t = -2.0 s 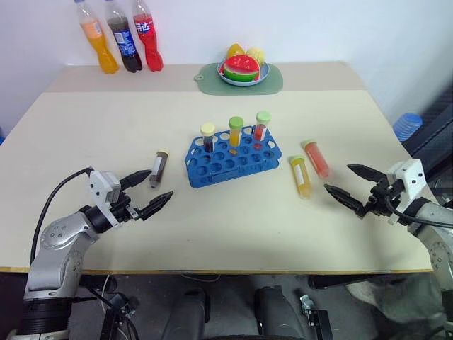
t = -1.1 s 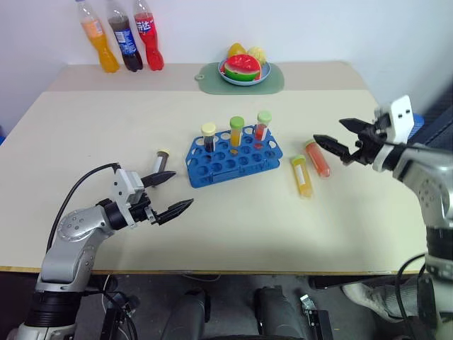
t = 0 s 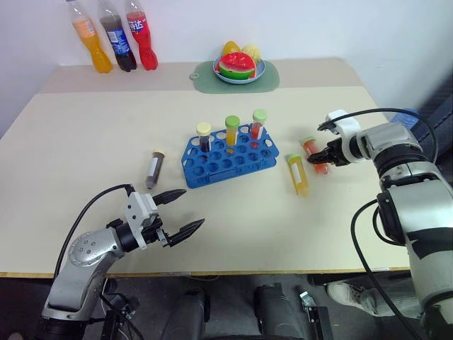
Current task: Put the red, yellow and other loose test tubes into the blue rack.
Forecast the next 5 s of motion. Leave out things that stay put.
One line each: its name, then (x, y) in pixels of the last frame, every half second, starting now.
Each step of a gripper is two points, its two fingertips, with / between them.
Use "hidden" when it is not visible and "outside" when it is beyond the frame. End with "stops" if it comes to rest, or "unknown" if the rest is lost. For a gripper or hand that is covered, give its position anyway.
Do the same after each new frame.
red test tube with green cap: (316, 155) (322, 135) (303, 120) (277, 126) (256, 130) (260, 131) (259, 135) (261, 145) (265, 146) (268, 146) (271, 147)
yellow test tube with green cap: (298, 175) (297, 174) (291, 175) (285, 176) (280, 177) (282, 177) (280, 176) (281, 175) (284, 176) (286, 175) (292, 173)
left gripper: (187, 191)/(205, 219) (189, 186)/(208, 213) (189, 184)/(208, 211) (188, 183)/(206, 210) (187, 182)/(205, 210) (187, 182)/(205, 209) (188, 181)/(206, 209) (191, 182)/(208, 208) (198, 182)/(216, 209) (204, 184)/(223, 211) (202, 187)/(221, 214)
right gripper: (307, 159)/(311, 156) (316, 140)/(321, 135) (296, 124)/(306, 117) (270, 129)/(281, 123) (248, 132)/(261, 126) (252, 134)/(265, 128) (249, 136)/(265, 130) (252, 152)/(277, 134) (272, 169)/(289, 153) (269, 170)/(274, 167) (282, 172)/(287, 167)

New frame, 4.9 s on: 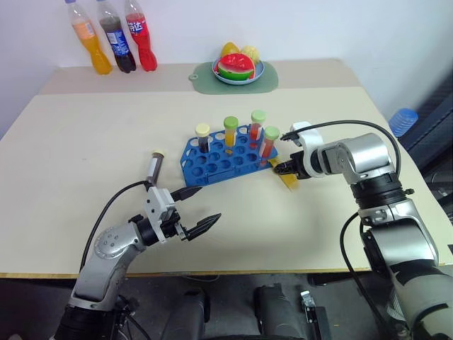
red test tube with green cap: (268, 146) (284, 152) (271, 150) (267, 149) stops
yellow test tube with green cap: (285, 172) (323, 178) (279, 177) (245, 157) (234, 145) (228, 141) (234, 152) (236, 155) stops
dark test tube with cream cap: (154, 169) (172, 166) (160, 168) (156, 169) (152, 170) (151, 170) (151, 170) (154, 170) (157, 169) (157, 169) (153, 164)
left gripper: (202, 187)/(222, 214) (201, 186)/(219, 213) (202, 182)/(218, 209) (195, 182)/(212, 208) (185, 183)/(203, 208) (180, 181)/(200, 205) (171, 169)/(195, 188) (165, 155)/(183, 166) (168, 152)/(173, 157) (166, 155)/(168, 165) (158, 157)/(162, 163)
right gripper: (274, 170)/(278, 166) (314, 179)/(322, 173) (271, 179)/(282, 169) (237, 158)/(250, 150) (226, 145)/(240, 138) (219, 141)/(232, 134) (211, 151)/(232, 132) (234, 169)/(251, 143) (262, 192)/(274, 161) (265, 199)/(278, 167) (265, 198)/(280, 167)

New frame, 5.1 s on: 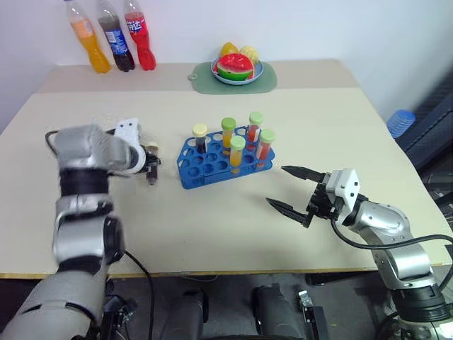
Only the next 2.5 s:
dark test tube with cream cap: (151, 163) (190, 135) (208, 144) (216, 151) (217, 152) (211, 161)
left gripper: (156, 157)/(161, 162) (190, 128)/(200, 135) (209, 138)/(216, 144) (216, 147)/(223, 154) (217, 148)/(224, 157) (211, 141)/(231, 164)
right gripper: (265, 198)/(281, 167) (266, 193)/(283, 166) (272, 199)/(292, 173) (272, 201)/(294, 176) (282, 207)/(305, 181) (276, 205)/(297, 177)

